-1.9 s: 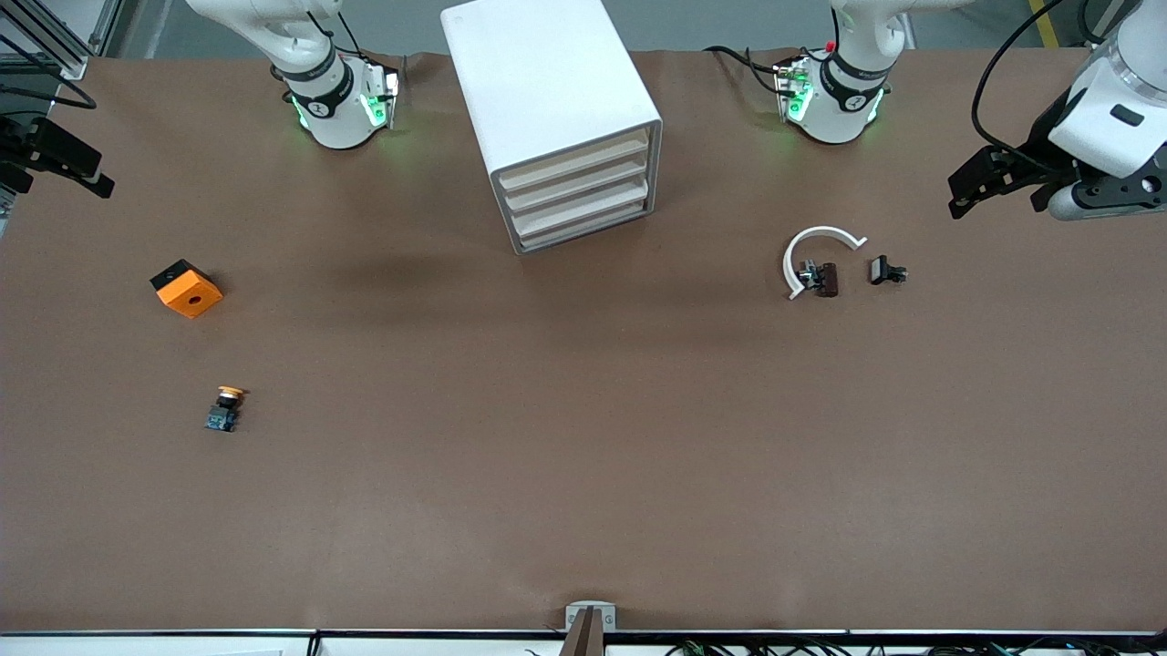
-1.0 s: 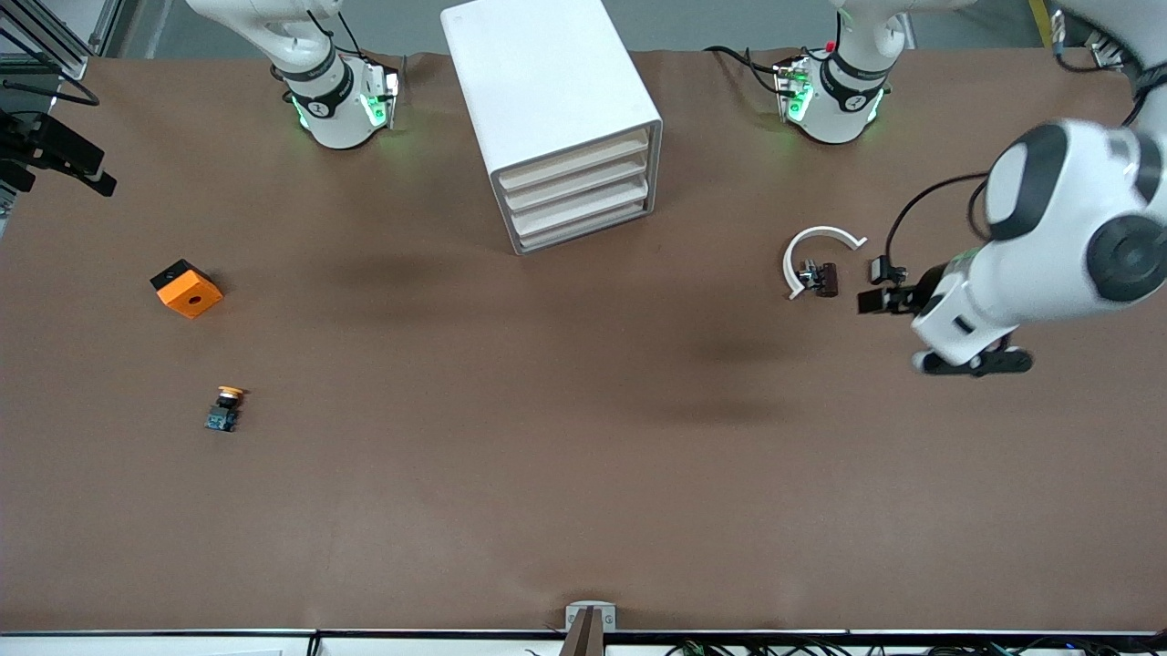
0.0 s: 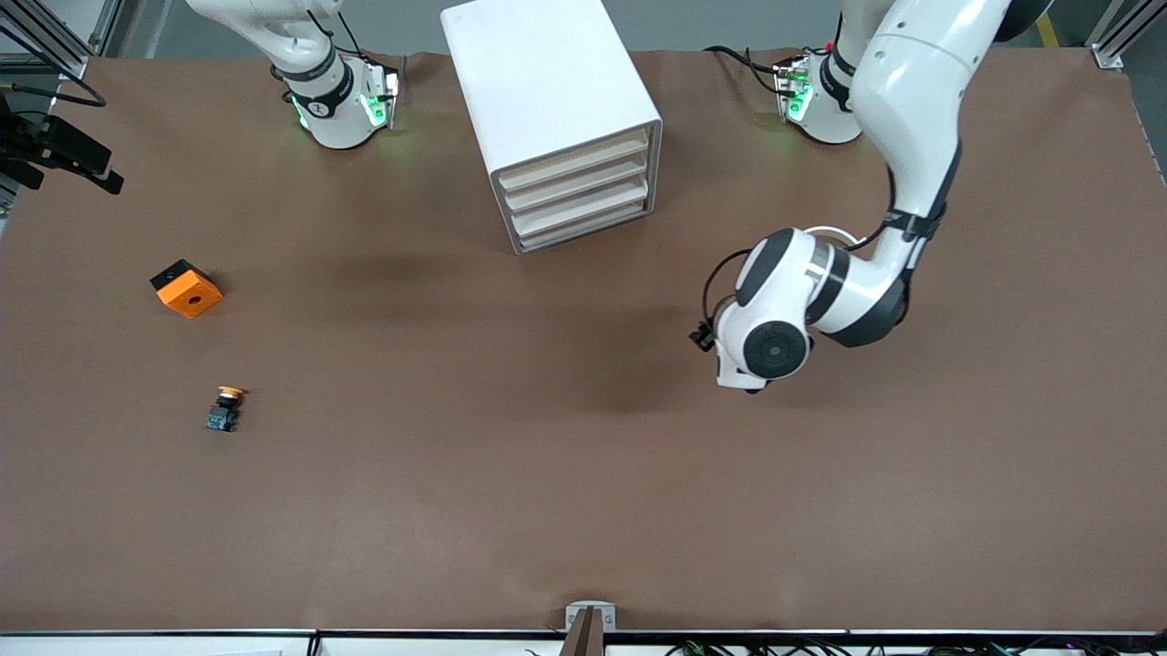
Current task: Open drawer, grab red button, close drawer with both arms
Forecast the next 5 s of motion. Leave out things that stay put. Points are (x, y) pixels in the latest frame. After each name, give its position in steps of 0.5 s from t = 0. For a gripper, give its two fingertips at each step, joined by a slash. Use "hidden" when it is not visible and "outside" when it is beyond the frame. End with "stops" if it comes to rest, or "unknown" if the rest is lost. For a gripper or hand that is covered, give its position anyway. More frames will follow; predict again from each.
white drawer: (552, 124) (552, 124) (552, 124) (552, 124) (552, 124) (552, 124) (553, 124) (561, 147) (575, 181) (582, 199) (587, 210)
red push button: hidden hidden hidden hidden hidden hidden hidden (594, 159) (608, 189) (615, 206) (620, 215)
robot's left gripper: (707, 323)/(746, 290) (650, 302)/(675, 259) (623, 274)/(639, 228) (604, 250)/(608, 207) (592, 230)/(594, 194) (580, 210)/(582, 178) (577, 194)/(578, 179) (584, 203)/(584, 196) (599, 240)/(599, 233) (606, 258)/(607, 251) (613, 280)/(614, 262)
robot's right gripper: (45, 184)/(119, 188) (45, 188)/(120, 187) (45, 187)/(120, 186) (45, 186)/(120, 186) (45, 186)/(120, 186) (45, 186)/(120, 186) (44, 185)/(119, 185) (36, 184)/(112, 184) (57, 223)/(128, 225) (104, 285)/(167, 288) (172, 269)/(233, 284)

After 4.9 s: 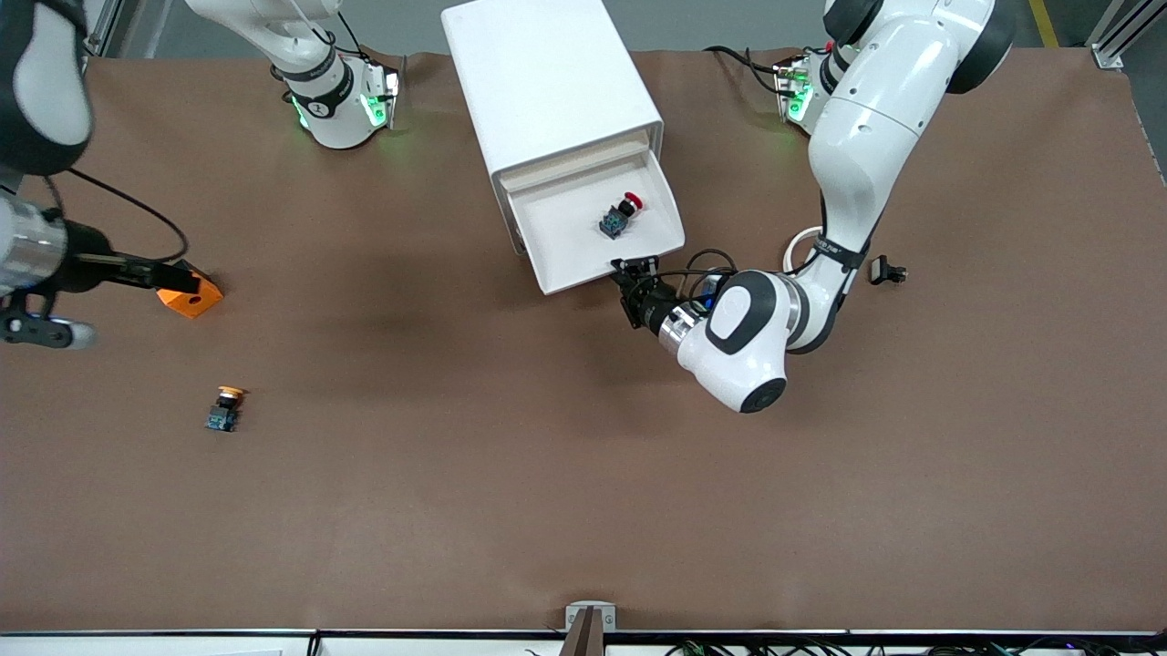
red push button: (620, 215) (620, 216) (620, 217) (620, 217) (620, 217) (620, 217) (620, 217) (620, 217) (623, 215) (605, 231) (564, 260)
robot's left gripper: (612, 269)/(613, 260) (625, 306)/(630, 264) (678, 342)/(690, 295) (747, 369)/(770, 320) (796, 364)/(832, 315) (825, 355)/(870, 312) (839, 347)/(890, 314) (816, 338)/(864, 309) (780, 327)/(824, 305) (729, 326)/(780, 306) (677, 314)/(728, 301)
robot's right gripper: (132, 275)/(194, 285) (314, 237)/(372, 261) (481, 202)/(534, 228) (567, 199)/(614, 224) (592, 194)/(634, 222) (588, 209)/(630, 237) (593, 213)/(634, 240) (593, 213)/(634, 240) (608, 220)/(627, 234) (611, 225)/(629, 238) (543, 263)/(565, 275)

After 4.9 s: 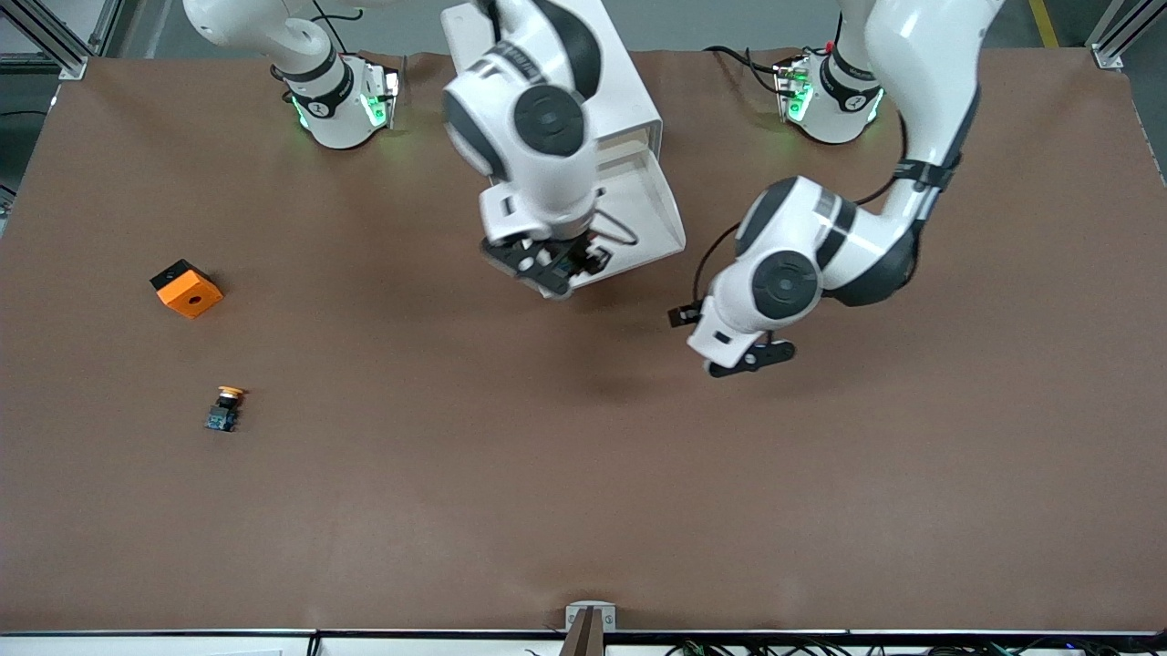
white drawer: (587, 211) (587, 211) (578, 188) (562, 149) (554, 128) stops
red push button: (583, 250) (412, 342) (325, 391) (269, 414) (268, 413) (279, 411) stops
robot's left gripper: (686, 316)/(737, 302) (631, 299)/(680, 291) (598, 270)/(646, 260) (566, 232)/(613, 221) (550, 209)/(596, 196) (566, 242)/(611, 224) (663, 333)/(710, 305) (784, 363)/(832, 329) (892, 333)/(951, 307) (970, 298)/(1037, 281) (999, 261)/(1072, 248)
robot's right gripper: (557, 254)/(579, 266) (390, 356)/(414, 365) (303, 416)/(324, 422) (253, 427)/(274, 432) (257, 424)/(276, 429) (266, 420)/(285, 424) (268, 420)/(287, 424) (269, 422)/(289, 425) (271, 420)/(291, 424) (259, 420)/(304, 427) (234, 416)/(284, 420)

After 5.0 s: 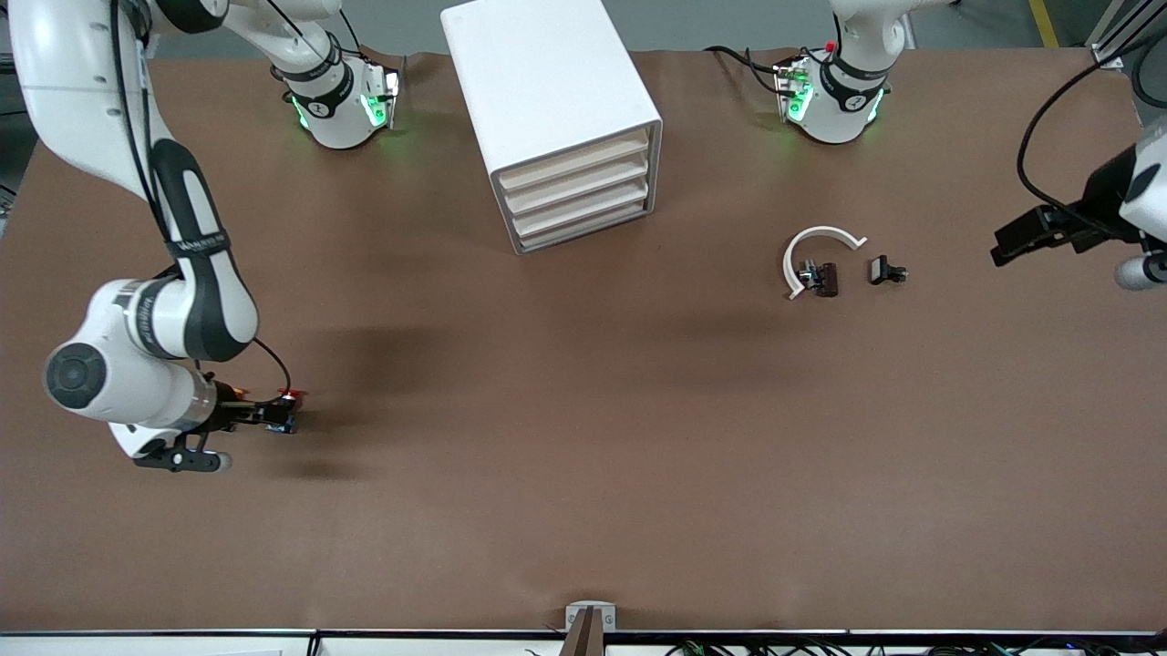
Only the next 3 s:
robot's left gripper: (998, 260)/(1071, 246) (992, 229)/(1063, 217) (966, 213)/(1038, 204) (957, 205)/(1030, 197) stops
robot's right gripper: (232, 415)/(282, 419) (161, 346)/(219, 350) (99, 321)/(166, 327) (61, 300)/(134, 306) (10, 237)/(87, 245) (22, 209)/(97, 215) (43, 193)/(115, 198)

